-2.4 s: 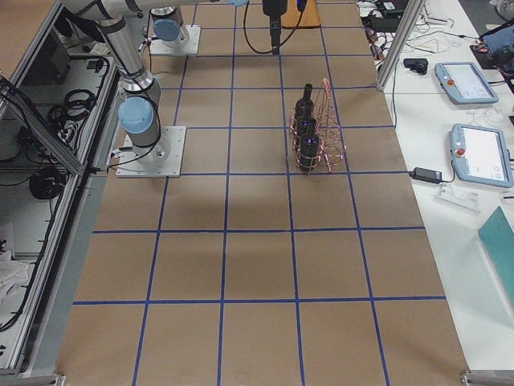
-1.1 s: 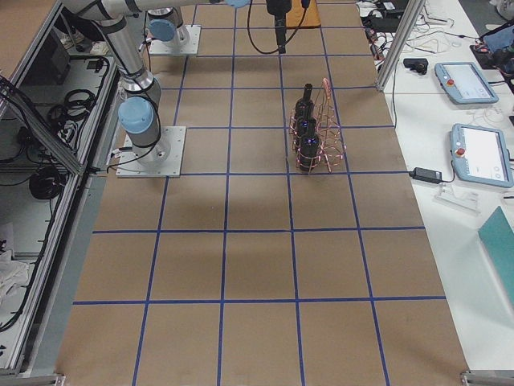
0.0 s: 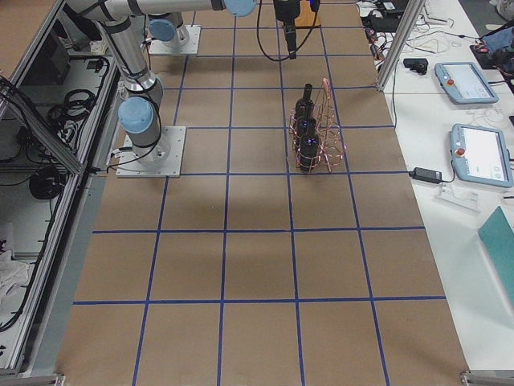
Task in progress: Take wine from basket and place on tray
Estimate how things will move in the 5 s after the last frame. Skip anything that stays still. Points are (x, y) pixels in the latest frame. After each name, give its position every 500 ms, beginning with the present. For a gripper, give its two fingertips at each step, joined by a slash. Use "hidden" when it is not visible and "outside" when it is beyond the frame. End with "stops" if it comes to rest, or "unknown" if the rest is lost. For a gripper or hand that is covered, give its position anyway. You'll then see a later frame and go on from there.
robot's right gripper: (291, 43)/(293, 58) (304, 65)/(307, 82) (304, 82)/(308, 99) (301, 93)/(304, 110) (301, 99)/(304, 115) (303, 104)/(305, 117) (305, 108)/(307, 120) (306, 111)/(307, 120) (307, 110)/(308, 119) stops

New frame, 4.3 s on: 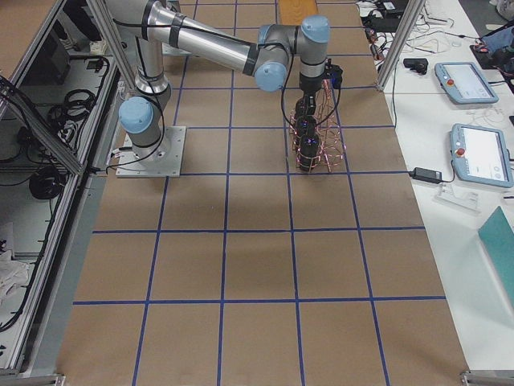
dark wine bottle: (306, 127) (307, 123) (306, 118) (301, 111) (296, 103) (289, 93) (283, 81) (279, 67) (274, 62) (269, 57) (265, 53)
robot's right gripper: (307, 110)/(308, 118) (307, 111)/(308, 117) (312, 103)/(313, 109) (310, 90)/(311, 96) (299, 80)/(300, 87) (291, 73)/(292, 79) (285, 57)/(285, 63) (280, 43)/(281, 48) (275, 37)/(275, 42) (267, 36)/(267, 41) (265, 36)/(265, 40)

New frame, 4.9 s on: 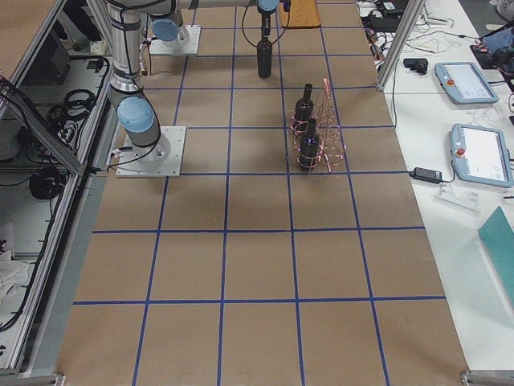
robot's left gripper: outside outside outside outside (263, 12)/(265, 23) (266, 21)/(269, 32) (264, 25)/(267, 36) (265, 26)/(267, 37) (263, 28)/(266, 38) (264, 30)/(266, 39) (266, 35)/(267, 38)
robot's right gripper: (265, 36)/(265, 41) (268, 26)/(269, 35) (279, 21)/(280, 34) (298, 37)/(297, 52) (288, 46)/(291, 60) (280, 46)/(283, 61) stops

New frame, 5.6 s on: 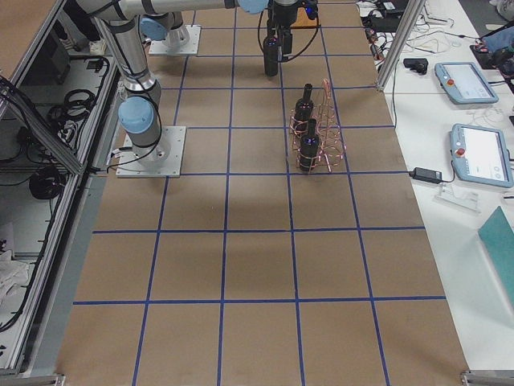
dark wine bottle: (271, 51) (280, 34) (286, 23) hidden hidden hidden hidden hidden hidden hidden hidden
robot's left gripper: (270, 31)/(272, 34) (282, 7)/(284, 10) outside outside outside outside outside outside outside outside outside

